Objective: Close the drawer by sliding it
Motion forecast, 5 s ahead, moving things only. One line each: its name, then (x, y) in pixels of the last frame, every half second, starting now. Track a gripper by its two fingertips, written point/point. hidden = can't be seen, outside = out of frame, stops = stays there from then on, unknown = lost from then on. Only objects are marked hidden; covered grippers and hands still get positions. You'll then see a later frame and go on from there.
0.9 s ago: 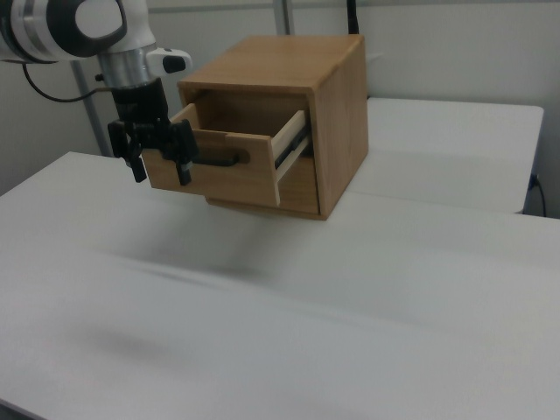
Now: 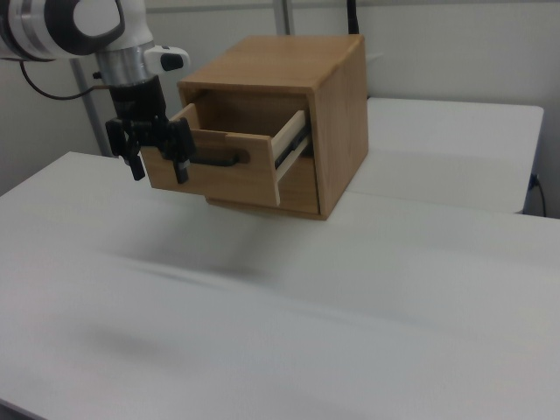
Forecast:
wooden drawer with black handle: (228, 154) (228, 154) (228, 154) (233, 149) (238, 142) (243, 136) (247, 130) (250, 124) stops
gripper: (184, 182)/(144, 179) (171, 190)/(167, 189) (176, 206)/(176, 206) (190, 201)/(190, 201) (209, 190)/(209, 190) (241, 163)/(241, 163) (254, 134)/(254, 134) (253, 141)/(253, 141) (209, 176)/(209, 176) (172, 179)/(165, 178) (186, 179)/(150, 176)

